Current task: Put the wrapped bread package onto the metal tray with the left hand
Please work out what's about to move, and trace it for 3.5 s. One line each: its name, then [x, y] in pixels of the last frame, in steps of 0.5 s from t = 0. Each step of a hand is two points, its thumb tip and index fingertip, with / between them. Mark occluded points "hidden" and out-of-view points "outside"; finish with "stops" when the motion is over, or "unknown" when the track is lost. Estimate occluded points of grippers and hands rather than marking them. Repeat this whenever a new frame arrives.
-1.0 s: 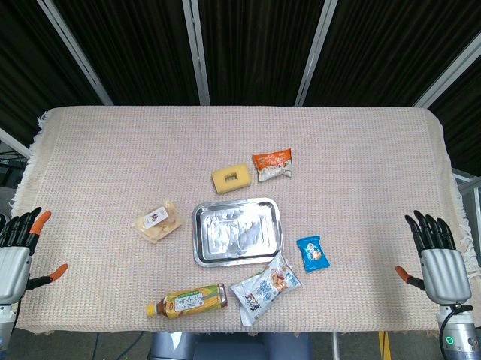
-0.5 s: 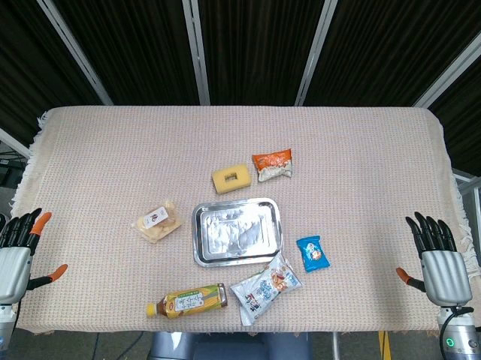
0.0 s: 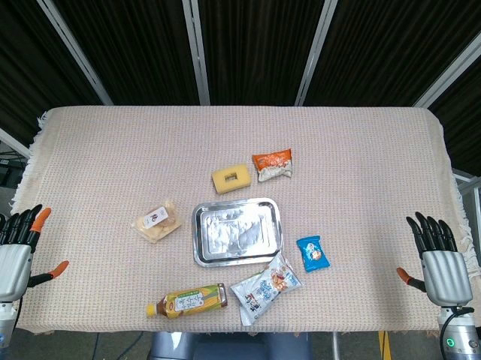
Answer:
wrapped bread package: [157, 221] [157, 221] [157, 221] [157, 221] [159, 219] [183, 211] [215, 222] [227, 235]
left robot hand: [68, 262]/[50, 209] [88, 254]/[84, 202] [132, 236]/[142, 195] [154, 245]/[165, 207] [157, 232]/[162, 208] [180, 222]/[186, 198] [208, 231]/[220, 198] [213, 239]/[232, 193]
right robot hand: [398, 268]/[407, 218] [396, 268]/[405, 217] [401, 271]/[413, 220] [403, 272]/[415, 220] [403, 272]/[415, 220] [402, 272]/[414, 220] [405, 273]/[418, 222] [407, 274]/[420, 223]

